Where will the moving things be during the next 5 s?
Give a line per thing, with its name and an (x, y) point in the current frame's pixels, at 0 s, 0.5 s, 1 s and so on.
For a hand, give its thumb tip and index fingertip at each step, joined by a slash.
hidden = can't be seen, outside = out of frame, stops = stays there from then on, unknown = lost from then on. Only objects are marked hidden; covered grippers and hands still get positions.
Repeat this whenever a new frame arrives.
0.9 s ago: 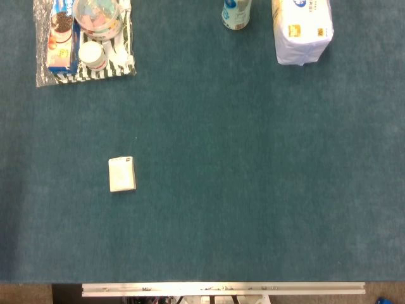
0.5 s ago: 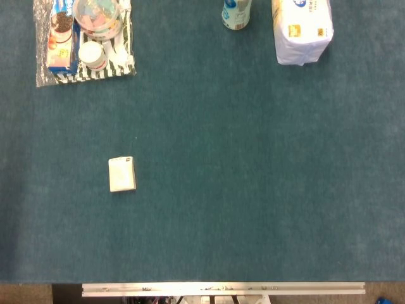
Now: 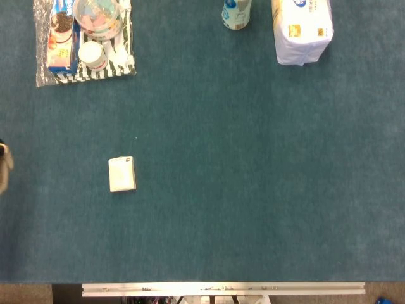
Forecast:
five-fingered robot hand: (3, 161)/(11, 167) (30, 173)/(39, 177) (38, 184)/(63, 175) (59, 190)/(83, 187) (86, 186)/(107, 185) (95, 180)/(121, 169) (92, 179)/(117, 165) (89, 186)/(113, 174) (94, 190)/(117, 179) (99, 193)/(122, 183) (93, 189)/(118, 178)

